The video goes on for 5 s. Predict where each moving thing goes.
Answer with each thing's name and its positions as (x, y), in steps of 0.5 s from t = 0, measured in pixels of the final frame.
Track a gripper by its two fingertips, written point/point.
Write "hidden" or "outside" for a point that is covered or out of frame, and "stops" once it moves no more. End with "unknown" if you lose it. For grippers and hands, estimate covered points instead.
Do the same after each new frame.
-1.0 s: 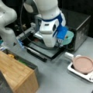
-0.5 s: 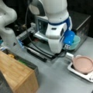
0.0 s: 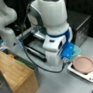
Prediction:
mint green bowl: (69, 53) (74, 61) (75, 66) (76, 69) (76, 72) (75, 73) (74, 76) (73, 78) (71, 80) (70, 81) (71, 82)
gripper: (64, 57)/(64, 57) (68, 66)/(69, 66) (70, 72)/(71, 71) (72, 76)/(72, 76) (72, 78)/(73, 77) (72, 80)/(72, 79) (71, 83)/(71, 82) (68, 86)/(69, 85) (67, 87)/(67, 87) (67, 88)/(67, 88) (67, 89)/(67, 89)

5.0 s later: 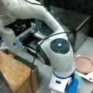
mint green bowl: (71, 82) (72, 84) (70, 88) (70, 89) stops
gripper: (67, 89)/(67, 89) (68, 91)/(68, 91) outside/(69, 89) outside/(71, 85) outside/(71, 82) (66, 84)/(73, 71) (63, 65)/(71, 53) (63, 53)/(71, 42) (61, 44)/(69, 34) (60, 42)/(69, 33) (59, 42)/(68, 32)

